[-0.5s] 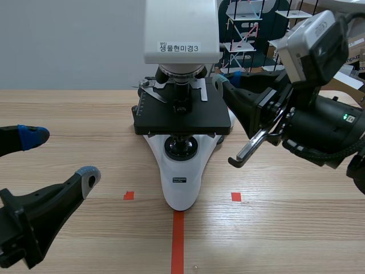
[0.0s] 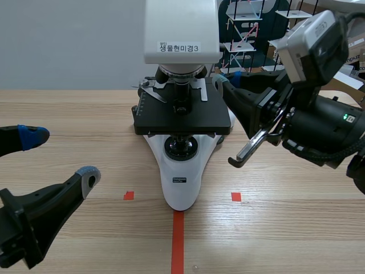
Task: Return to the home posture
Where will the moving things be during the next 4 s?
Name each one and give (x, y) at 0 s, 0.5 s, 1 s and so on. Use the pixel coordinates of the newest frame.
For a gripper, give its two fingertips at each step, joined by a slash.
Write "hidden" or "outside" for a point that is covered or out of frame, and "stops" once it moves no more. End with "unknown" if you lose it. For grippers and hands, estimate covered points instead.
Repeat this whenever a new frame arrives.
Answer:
right gripper: (221, 78)/(216, 79) (259, 104)/(233, 121) (297, 130)/(250, 164) (321, 144)/(265, 186) (336, 151)/(277, 194) (339, 152)/(280, 196) stops

